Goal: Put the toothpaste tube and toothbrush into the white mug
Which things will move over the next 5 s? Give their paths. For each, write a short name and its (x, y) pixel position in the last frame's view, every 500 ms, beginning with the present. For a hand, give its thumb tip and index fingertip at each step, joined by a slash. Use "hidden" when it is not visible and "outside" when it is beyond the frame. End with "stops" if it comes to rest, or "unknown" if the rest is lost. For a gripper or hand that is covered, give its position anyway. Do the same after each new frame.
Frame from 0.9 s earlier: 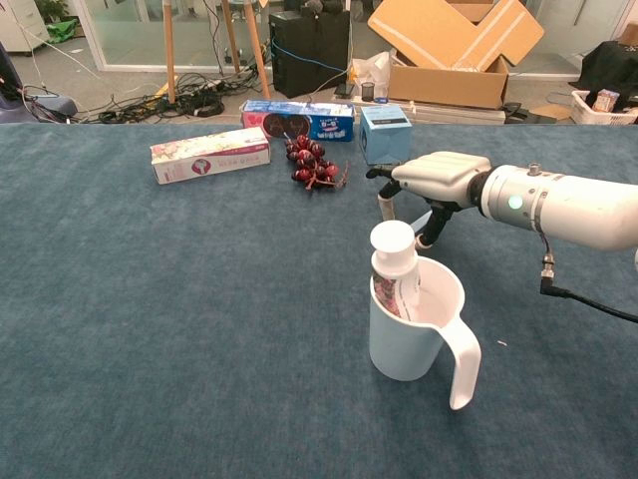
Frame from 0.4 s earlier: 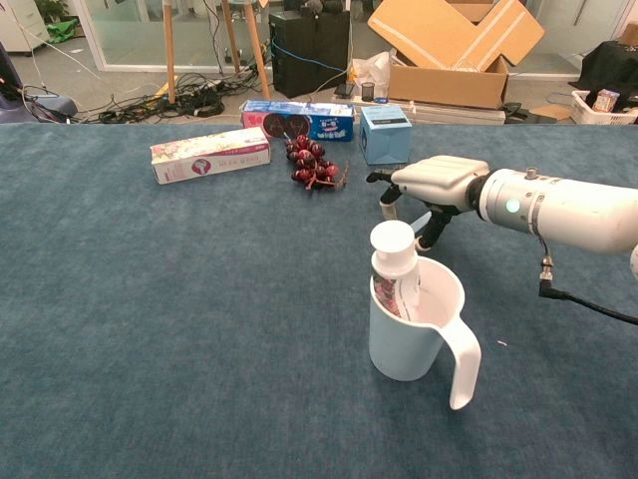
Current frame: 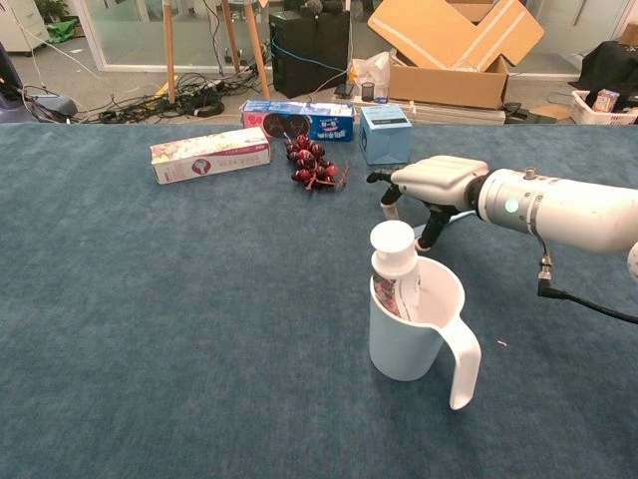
light blue toothbrush: (443, 222) (442, 215) (445, 194) (450, 172) (450, 140) (454, 110) (445, 120) (423, 155) (422, 188) (431, 218) (425, 237)
five-fingered robot hand: (412, 250)/(397, 228) (410, 234)/(403, 218) (418, 205)/(414, 191) (426, 178)/(423, 163) (433, 136)/(428, 121) (445, 89)/(435, 76) (445, 86)/(428, 76) (427, 112)/(407, 106) (426, 145)/(406, 139) (435, 179)/(417, 173) (445, 198)/(424, 187)

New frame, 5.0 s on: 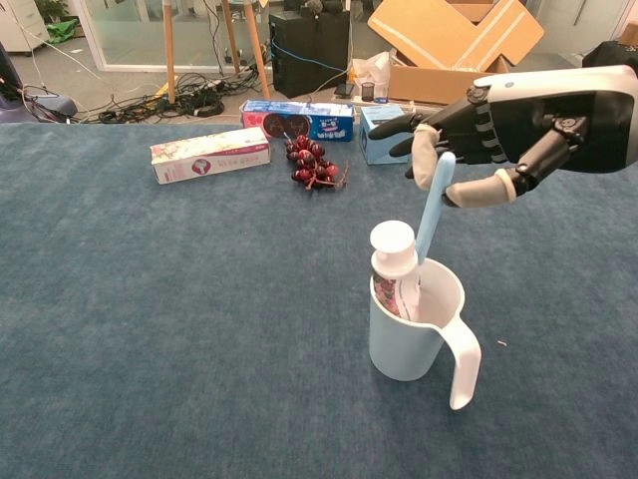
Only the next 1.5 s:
light blue toothbrush: (425, 237) (431, 325) stops
five-fingered robot hand: (445, 198)/(424, 187) (468, 192)/(427, 169) (540, 203)/(494, 166) (636, 190)/(634, 143)

